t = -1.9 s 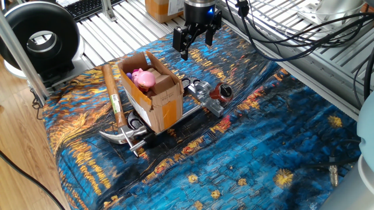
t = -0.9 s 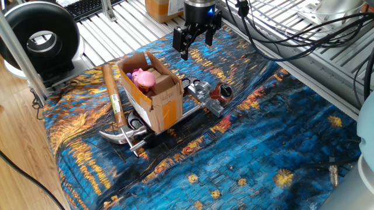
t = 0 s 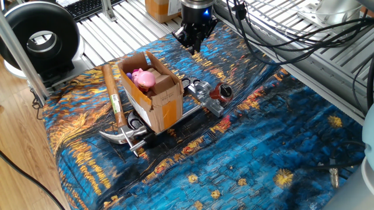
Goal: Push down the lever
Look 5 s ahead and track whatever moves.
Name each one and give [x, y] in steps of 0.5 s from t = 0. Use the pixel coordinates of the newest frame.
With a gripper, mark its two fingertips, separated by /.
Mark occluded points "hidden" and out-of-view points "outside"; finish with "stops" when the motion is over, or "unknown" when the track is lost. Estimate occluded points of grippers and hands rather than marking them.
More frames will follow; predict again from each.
gripper: [193, 53]/[194, 52] [193, 52]/[194, 52] [193, 52]/[194, 51] [193, 50]/[194, 50] [199, 51]/[199, 51] [219, 63]/[219, 63] [223, 71]/[223, 71] [225, 66]/[226, 65] [226, 64]/[227, 63] stops

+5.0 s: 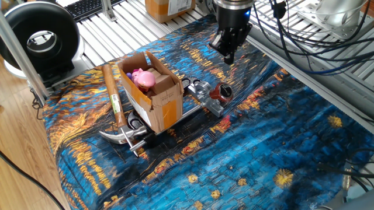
red-handled clamp lever: [220, 93] [220, 93] [220, 93] [220, 93] [220, 93] [220, 93] [219, 92] [216, 87] [212, 81] [205, 72] [199, 68]
gripper: [227, 62]/[228, 62] [238, 79]/[238, 78] [239, 86]/[239, 86] [244, 95]/[244, 95] [245, 104]/[245, 104] [237, 110]/[237, 109] [223, 105]/[224, 104] [221, 99]/[221, 98] [219, 94]/[219, 93] [212, 82]/[212, 82] [205, 74]/[205, 74]

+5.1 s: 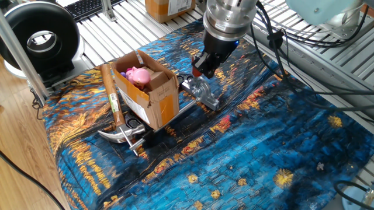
red-handled clamp lever: [198, 67] [192, 63] [186, 59] [183, 56] [180, 55] stops
gripper: [205, 74]/[205, 73] [200, 71]/[201, 71] [196, 69]/[196, 68] [193, 71]/[193, 71] [188, 73]/[189, 73] [187, 75]/[187, 75] [187, 77]/[187, 77] [198, 84]/[198, 83] [195, 86]/[195, 85] [197, 86]/[197, 86] [197, 84]/[198, 83]

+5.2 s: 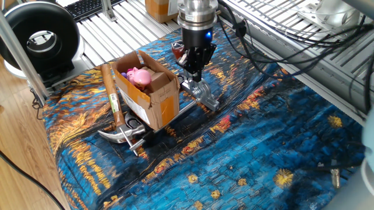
red-handled clamp lever: [179, 54] [178, 54] [176, 54] [173, 53] [173, 53] [173, 53] [173, 53] [171, 53] [168, 52] [163, 53] [159, 55]
gripper: [196, 81]/[197, 81] [193, 80]/[194, 79] [191, 80]/[192, 80] [188, 81]/[189, 80] [191, 80]/[191, 79] [200, 77]/[201, 77] [190, 71]/[191, 71] [174, 61]/[175, 60] [170, 57]/[176, 53] [164, 56]/[170, 51] [161, 56]/[166, 52]

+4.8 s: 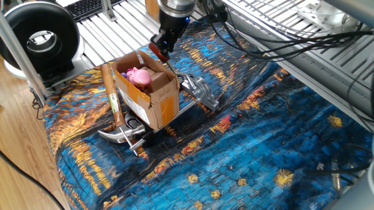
red-handled clamp lever: [160, 54] [156, 57] [154, 61] [153, 62] hidden hidden hidden hidden hidden hidden hidden
gripper: [162, 55]/[168, 51] [158, 59]/[163, 55] [157, 62]/[161, 58] [155, 65]/[159, 62] [153, 70]/[157, 67] [155, 72]/[159, 69] [156, 73]/[159, 70] [156, 75]/[159, 73] [156, 77]/[159, 75] [156, 77]/[159, 75] [162, 73]/[165, 71]

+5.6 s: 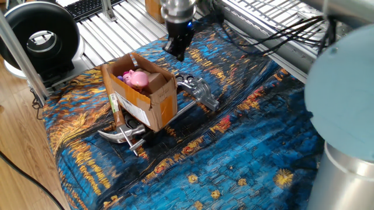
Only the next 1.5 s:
gripper: [178, 62]/[178, 62] [185, 57]/[185, 57] [184, 57]/[184, 56] [184, 52]/[184, 51]

